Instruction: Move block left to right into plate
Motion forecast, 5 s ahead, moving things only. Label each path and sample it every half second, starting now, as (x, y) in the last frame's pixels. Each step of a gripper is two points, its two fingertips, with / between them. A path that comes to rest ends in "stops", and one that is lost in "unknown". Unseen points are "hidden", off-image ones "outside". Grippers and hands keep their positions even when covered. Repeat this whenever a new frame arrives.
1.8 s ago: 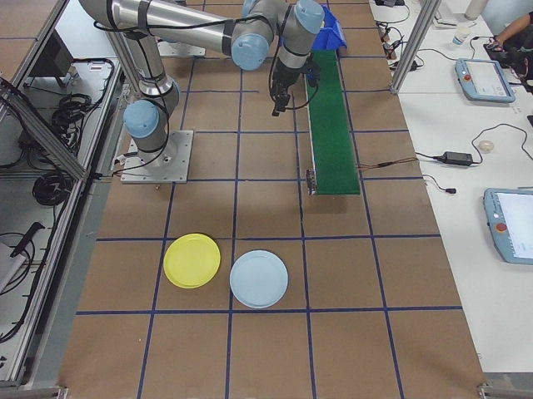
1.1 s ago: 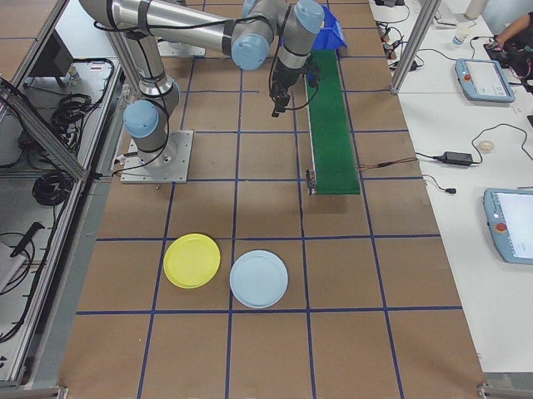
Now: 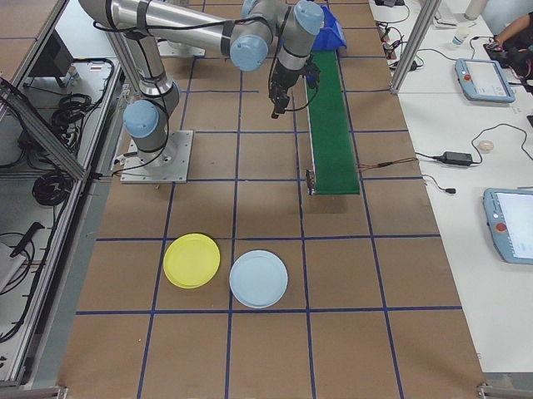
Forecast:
purple block: hidden hidden hidden hidden hidden (319, 49) (320, 53) (321, 58) (322, 63) (323, 68) (323, 73)
robot's left gripper: (304, 20)/(306, 31) (298, 33)/(298, 37) (305, 23)/(306, 26) (316, 6)/(318, 9) (321, 30)/(321, 34) (320, 43)/(318, 51) (319, 43)/(318, 53) (324, 30)/(322, 40) (330, 11)/(330, 21) (335, 3)/(337, 14) (335, 4)/(338, 15)

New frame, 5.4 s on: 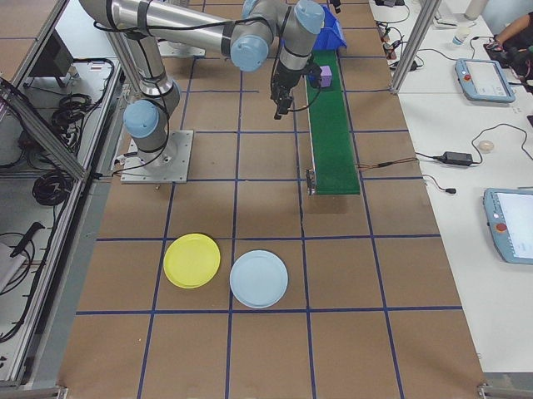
purple block: (324, 76) (324, 83) (324, 89) (325, 95) (326, 101) (328, 107) (329, 112) (330, 117) (331, 123) (306, 172) (281, 220)
yellow block: hidden hidden hidden hidden hidden (316, 23) (317, 22) (318, 21) (318, 20) (320, 33) (321, 47)
robot's left gripper: (334, 4)/(341, 13) (324, 10)/(340, 14) (313, 18)/(331, 18) (310, 24)/(327, 24) (310, 28)/(324, 28) (311, 28)/(322, 28) (315, 22)/(325, 21) (316, 14)/(327, 13) (314, 24)/(325, 22) (312, 41)/(326, 39) (311, 48)/(330, 45)
robot's right gripper: (274, 100)/(277, 118) (274, 100)/(277, 118) (284, 100)/(287, 119) (310, 99)/(310, 120) (322, 98)/(320, 118) (324, 100)/(320, 120) (324, 101)/(321, 120) (325, 109)/(323, 122) (329, 119)/(329, 124) (329, 149)/(331, 153) (279, 221)/(284, 229)

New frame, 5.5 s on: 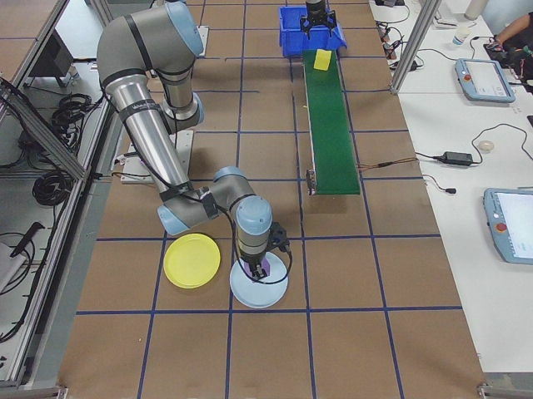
purple block: (257, 268) (254, 274) (251, 281) stops
yellow block: (322, 60) (323, 64) (324, 69) (324, 74) (325, 80) (325, 85) (327, 91) (328, 97) (328, 102) (331, 107) (315, 127)
robot's left gripper: (312, 39)/(332, 36) (308, 12)/(327, 14) outside outside outside outside outside outside outside stops
robot's right gripper: (246, 256)/(257, 281) (247, 257)/(258, 282) (290, 194)/(299, 217) (319, 127)/(323, 147) (328, 95)/(327, 115) (330, 86)/(326, 105) (330, 84)/(326, 103) (332, 84)/(326, 104) (332, 89)/(327, 107) (331, 103)/(329, 111) (332, 120)/(333, 127)

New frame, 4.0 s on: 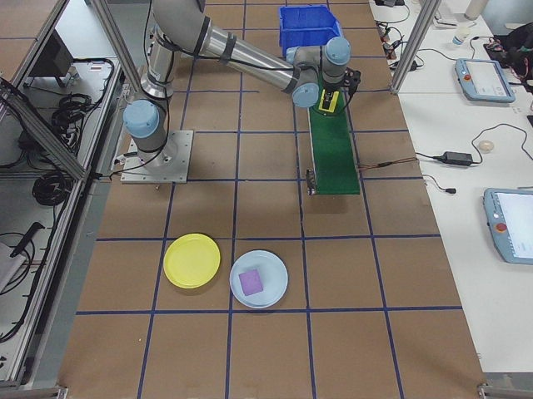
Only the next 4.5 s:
yellow block: (328, 101) (331, 106) (317, 126) (272, 170) (229, 215) (197, 260) (197, 262) stops
robot's right gripper: (332, 89)/(327, 107) (331, 103)/(329, 110) (333, 119)/(334, 125) (278, 164)/(278, 171) (209, 229)/(207, 238) (201, 245)/(194, 272) (202, 248)/(196, 274) (240, 220)/(241, 244) (284, 145)/(287, 165) (286, 83)/(283, 99)

